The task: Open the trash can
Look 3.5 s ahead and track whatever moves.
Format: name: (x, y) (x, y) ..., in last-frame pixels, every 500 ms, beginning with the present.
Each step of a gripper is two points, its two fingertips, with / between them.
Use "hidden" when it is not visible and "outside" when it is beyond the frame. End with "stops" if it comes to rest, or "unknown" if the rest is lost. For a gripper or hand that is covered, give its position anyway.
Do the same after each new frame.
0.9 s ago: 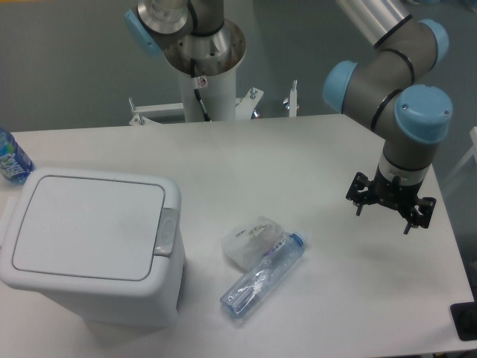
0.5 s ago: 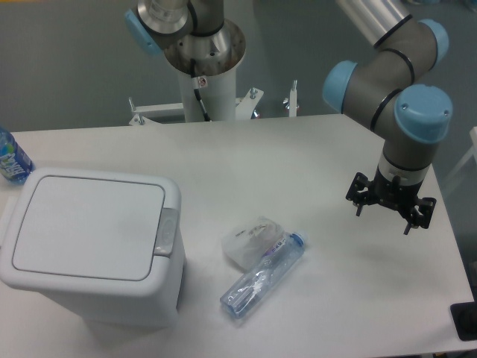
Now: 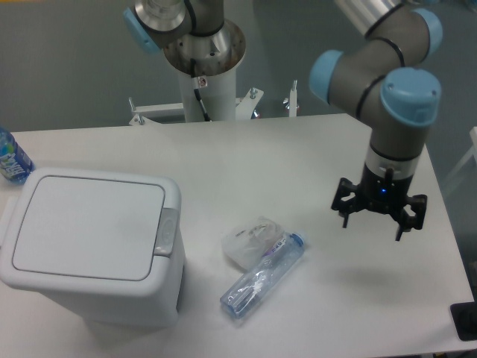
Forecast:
white trash can lid: (89, 227) (89, 227) (89, 227) (89, 227) (89, 227) (89, 227) (66, 216) (36, 202)
gripper: (397, 237)/(348, 226) (341, 238)/(287, 233) (305, 249)/(246, 247) (303, 253)/(244, 251) (261, 257)/(202, 254) (237, 256)/(179, 251) (230, 239)/(172, 233) (228, 245)/(172, 239)

